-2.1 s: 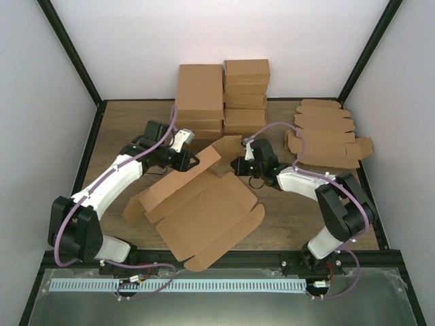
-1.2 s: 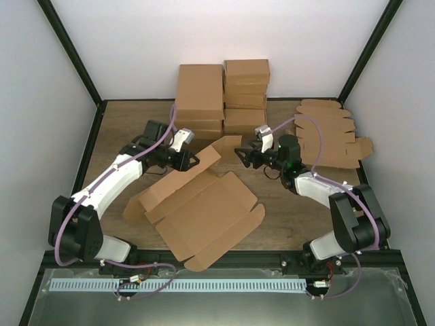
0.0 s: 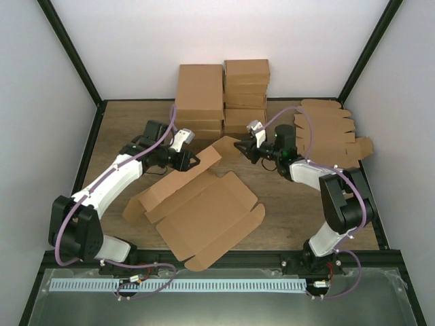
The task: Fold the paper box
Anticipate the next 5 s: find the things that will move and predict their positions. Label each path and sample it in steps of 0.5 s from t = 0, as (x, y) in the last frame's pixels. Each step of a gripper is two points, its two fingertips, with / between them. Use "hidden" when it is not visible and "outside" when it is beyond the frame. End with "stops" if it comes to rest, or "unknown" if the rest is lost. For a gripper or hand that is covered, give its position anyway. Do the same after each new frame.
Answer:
unfolded brown cardboard box: (198, 205) (198, 205) (201, 206) (202, 205) (203, 203) (206, 202) (210, 202) (212, 205) (213, 206) (214, 205) (217, 207)
robot's left gripper: (193, 159)/(198, 162) (192, 158)/(197, 161) (192, 158)/(197, 160) (189, 156)/(195, 157) (185, 154)/(190, 154) (182, 152)/(187, 152) (182, 155)/(187, 155) (184, 156)/(189, 157) (185, 158)/(190, 159) stops
robot's right gripper: (234, 144)/(237, 141) (232, 146)/(233, 146) (227, 147)/(228, 146) (223, 144)/(223, 144) (214, 138)/(214, 138) (211, 138)/(211, 138) (209, 145)/(213, 144) (219, 152)/(229, 147) (221, 153)/(235, 144) (223, 145)/(235, 136) (226, 144)/(228, 142)

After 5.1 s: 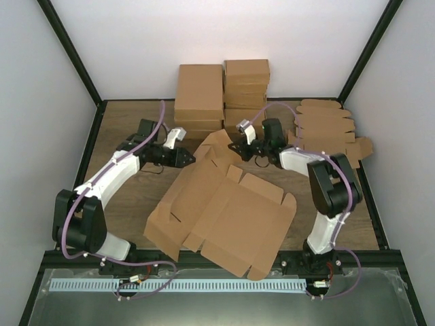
unfolded brown cardboard box: (217, 207) (233, 213) (241, 219) stops
robot's left gripper: (189, 159)/(195, 160) (203, 160)/(209, 162) (219, 171)/(225, 173) (221, 170)/(227, 173) (222, 169)/(228, 171) (222, 169)/(228, 171) (222, 169)/(228, 171) (222, 169)/(228, 171) (224, 170)/(229, 173) (224, 171)/(229, 173) (221, 169)/(226, 171)
robot's right gripper: (229, 145)/(230, 145) (235, 157)/(236, 157) (236, 175)/(241, 173) (230, 182)/(243, 175) (248, 169)/(264, 163) (250, 142)/(255, 142) (237, 155)/(237, 155) (237, 162)/(238, 162) (240, 166)/(241, 165) (241, 167)/(246, 165) (241, 173)/(248, 170)

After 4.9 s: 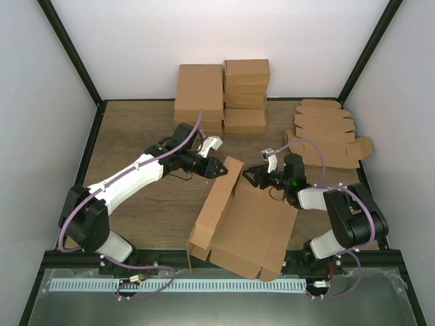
unfolded brown cardboard box: (241, 220) (239, 220) (240, 219) (241, 215) (240, 213) (239, 212) (237, 210) (236, 209) (233, 209) (228, 207) (221, 203)
robot's left gripper: (221, 170)/(227, 172) (219, 168)/(224, 170) (220, 168)/(224, 170) (220, 170)/(225, 172) (218, 169)/(223, 171) (213, 166)/(223, 169) (211, 164)/(221, 167) (211, 163)/(217, 164) (211, 164)/(216, 165) (207, 160)/(214, 162) (198, 155)/(211, 161)
robot's right gripper: (242, 172)/(248, 169) (240, 178)/(248, 172) (233, 181)/(241, 174) (231, 175)/(240, 167) (229, 174)/(238, 166) (229, 172)/(237, 164) (225, 171)/(234, 162) (221, 168)/(230, 159) (219, 165)/(226, 158) (224, 161)/(226, 159) (239, 160)/(242, 159)

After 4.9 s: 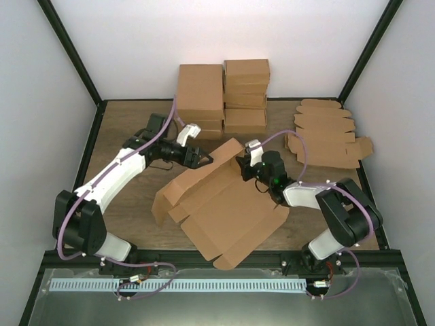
unfolded brown cardboard box: (221, 204) (222, 199) (222, 198) (222, 198) (222, 198) (222, 198) (222, 198) (222, 198) (221, 198) (219, 195) (215, 183)
robot's left gripper: (200, 155)/(212, 160) (181, 143)/(199, 154) (169, 145)/(189, 156) (164, 143)/(185, 154) (161, 145)/(183, 157) (158, 146)/(180, 160) (156, 148)/(178, 162) (152, 147)/(176, 161) (152, 147)/(176, 161) (149, 143)/(173, 156) (151, 138)/(171, 142)
robot's right gripper: (236, 158)/(238, 157) (248, 160)/(251, 159) (249, 162)/(254, 162) (246, 162)/(255, 160) (240, 163)/(257, 158) (239, 166)/(260, 161) (243, 165)/(257, 162) (247, 164)/(258, 162) (248, 156)/(253, 155) (250, 155)/(251, 155) (254, 150)/(255, 150)

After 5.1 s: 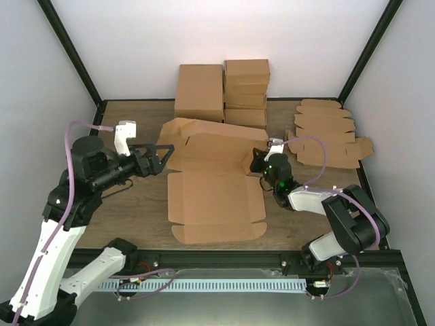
unfolded brown cardboard box: (214, 179) (213, 172) (212, 172) (211, 171) (211, 171) (209, 170) (203, 168) (185, 159) (185, 164) stops
robot's left gripper: (154, 146)/(174, 147) (152, 158)/(167, 157) (139, 162)/(153, 166) (156, 170)/(171, 168) (158, 179)/(172, 176) (169, 179)/(175, 178) (170, 173)/(170, 173) (159, 161)/(159, 161) (160, 166)/(160, 166) stops
robot's right gripper: (255, 149)/(256, 149) (258, 147)/(259, 147) (258, 147)/(259, 148) (258, 148)/(258, 148) (257, 148)/(257, 149) (256, 149)/(257, 149) (252, 150)/(255, 151) (239, 161)/(252, 164) (240, 168)/(255, 168) (239, 164)/(255, 158) (232, 161)/(248, 151)

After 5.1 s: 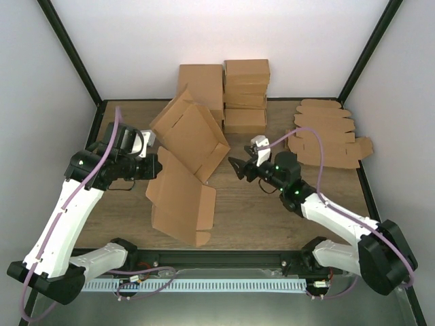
unfolded brown cardboard box: (186, 166) (187, 167) (188, 166) (189, 166) (190, 166) (191, 166) (193, 165) (194, 166) (194, 169) (198, 172) (201, 174)
robot's left gripper: (161, 167)/(161, 167) (161, 168)/(161, 168) (162, 168)/(162, 168) (163, 168)/(163, 168) (165, 168)/(165, 168) (165, 168)/(165, 168) (166, 168)/(166, 168) (160, 162)/(178, 162) (131, 135)/(157, 133) (132, 133)/(159, 128) (143, 137)/(163, 130)
robot's right gripper: (229, 158)/(244, 147) (226, 150)/(242, 139) (225, 150)/(242, 139) (224, 149)/(240, 137) (218, 142)/(232, 131) (217, 124)/(229, 115) (217, 121)/(219, 119) (229, 121)/(229, 121) (239, 135)/(239, 135) (243, 145)/(243, 145) (244, 147)/(245, 147)

